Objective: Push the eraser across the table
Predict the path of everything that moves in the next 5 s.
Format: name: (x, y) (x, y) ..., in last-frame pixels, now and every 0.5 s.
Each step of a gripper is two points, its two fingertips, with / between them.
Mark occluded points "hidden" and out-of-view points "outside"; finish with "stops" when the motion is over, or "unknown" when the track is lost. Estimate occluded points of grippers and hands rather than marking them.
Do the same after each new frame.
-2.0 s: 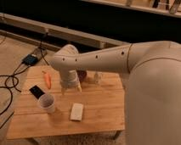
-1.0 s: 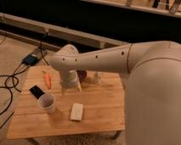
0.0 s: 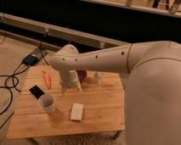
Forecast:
robot's right gripper: (64, 96)/(82, 94) (64, 96)/(82, 94) (64, 96)/(82, 94) (64, 96)/(82, 94) (64, 96)/(81, 94) (57, 93)/(74, 89) (47, 91)/(63, 85) (36, 90)/(51, 83) (32, 93)/(47, 85) (30, 95)/(44, 87) (28, 95)/(41, 87)

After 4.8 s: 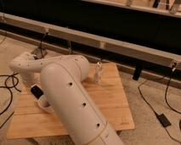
robot's right gripper: (28, 95)/(42, 87) (26, 95)/(40, 87) (23, 94)/(37, 86) (20, 93)/(33, 85) (20, 94)/(32, 85) (19, 96)/(32, 87) (21, 97)/(33, 88) (26, 99)/(38, 90) (31, 100)/(42, 90) (35, 99)/(46, 89) (38, 98)/(48, 88)

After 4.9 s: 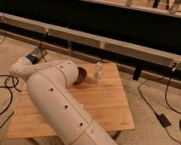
robot's right gripper: (37, 98)/(48, 88) (41, 98)/(52, 87) (47, 98)/(58, 88) (52, 99)/(63, 89) (49, 99)/(60, 89) (42, 102)/(53, 91) (39, 105)/(50, 94) (41, 107)/(51, 95) (44, 106)/(55, 94) (49, 104)/(60, 93) (54, 103)/(65, 93)

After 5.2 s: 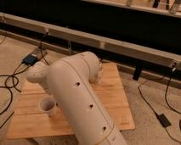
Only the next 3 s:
black eraser: (61, 101) (64, 101) (67, 100) (71, 99) (73, 99) (77, 98) (79, 98)
robot's right gripper: (55, 103)/(66, 93) (58, 102)/(70, 93) (62, 102)/(74, 93) (66, 101)/(77, 93) (68, 101)/(80, 92) (72, 99)/(84, 92) (76, 99)/(88, 92)

